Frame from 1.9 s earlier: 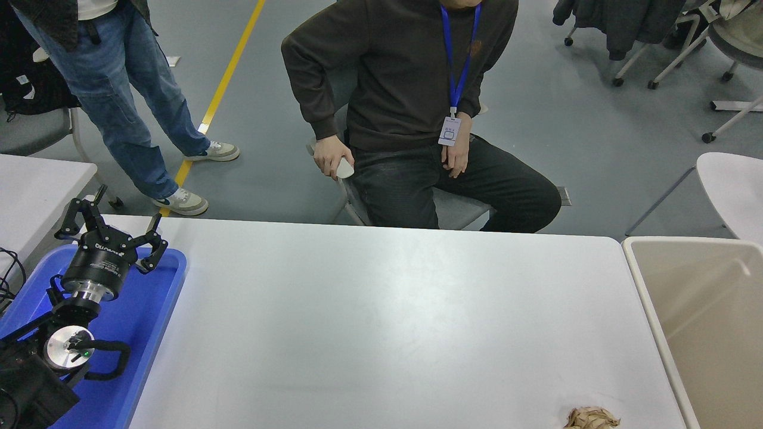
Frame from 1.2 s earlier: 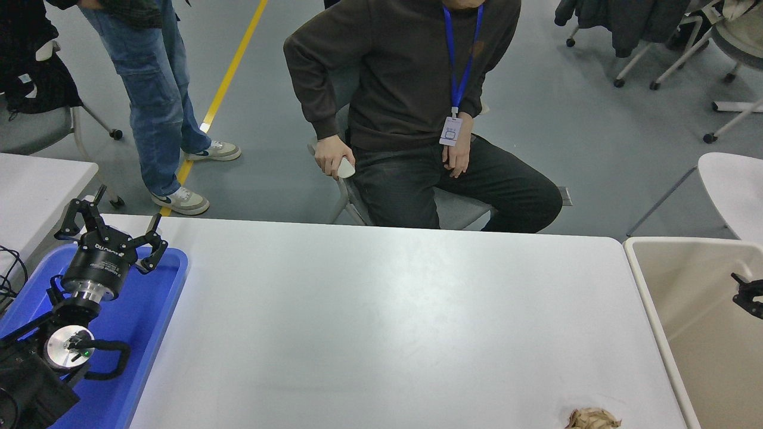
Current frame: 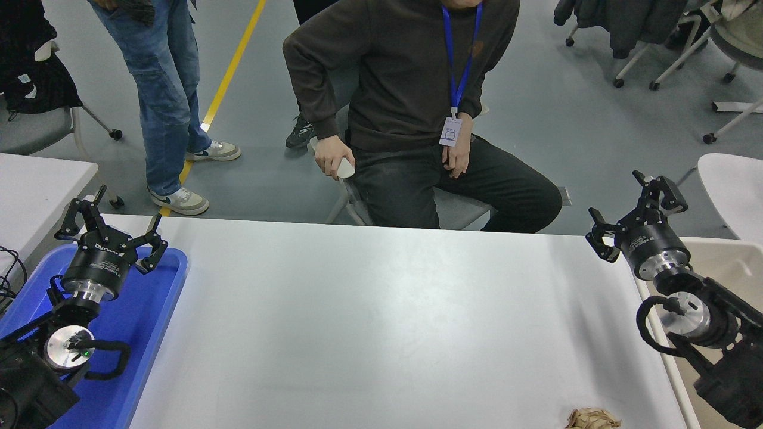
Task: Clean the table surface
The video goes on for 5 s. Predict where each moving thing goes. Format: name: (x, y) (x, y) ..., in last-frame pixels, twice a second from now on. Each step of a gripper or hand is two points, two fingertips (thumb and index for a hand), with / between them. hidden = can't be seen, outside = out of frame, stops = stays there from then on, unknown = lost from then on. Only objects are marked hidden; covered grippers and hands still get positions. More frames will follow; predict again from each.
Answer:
robot's right gripper: (638, 174)/(597, 208) (630, 180)/(590, 212) (617, 181)/(578, 214) (577, 179)/(554, 223) (548, 227)/(553, 272) (536, 306)/(570, 329) (552, 355)/(594, 347) (566, 414)/(608, 396) (564, 428)/(604, 405) (567, 427)/(606, 401) outside/(609, 408)

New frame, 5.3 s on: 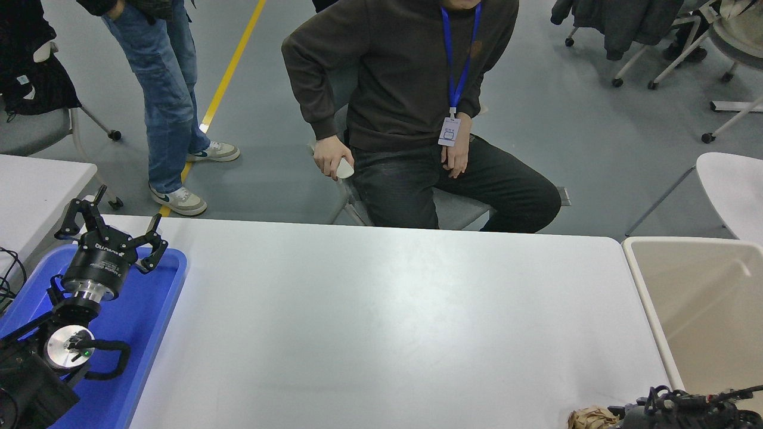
crumpled brown paper ball: (593, 422) (589, 423) (585, 418) (586, 399) (572, 366) (535, 313) (536, 255) (604, 199) (728, 198) hidden hidden
left hand: (353, 164)/(334, 179) (353, 164)/(334, 179) (353, 164)/(334, 179) (353, 164)/(334, 179) (353, 164)/(334, 179) (354, 164)/(335, 179) (386, 113)/(377, 122) (458, 0)/(469, 0) (453, 0)/(464, 0) (448, 5)/(459, 18) (362, 132)/(362, 148)
robot's right gripper: outside/(609, 416) outside/(589, 423) (581, 425)/(581, 425) (576, 407)/(576, 407) (568, 372)/(568, 372) (513, 309)/(513, 309) (505, 254)/(505, 254) (589, 190)/(589, 190) (724, 191)/(724, 191) outside outside

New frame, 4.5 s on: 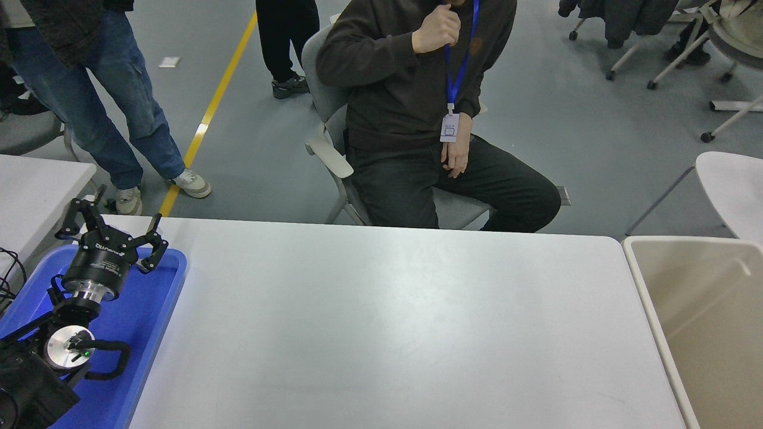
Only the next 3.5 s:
crumpled brown paper ball: hidden hidden (762, 312) (762, 316) (734, 331) (690, 352) hidden hidden
left hand: (448, 5)/(459, 18) (361, 133)/(361, 149) (345, 157)/(342, 174) (345, 157)/(342, 174) (345, 157)/(342, 174) (348, 160)/(343, 174) (359, 166)/(346, 174) (343, 146)/(336, 157)
right hand: (444, 162)/(452, 178) (444, 162)/(452, 178) (444, 162)/(452, 178) (444, 162)/(452, 178) (444, 162)/(452, 178) (442, 162)/(451, 178) (439, 162)/(447, 179) (428, 170)/(434, 187)
robot's right gripper: outside outside outside outside outside outside outside (747, 203)/(701, 238)

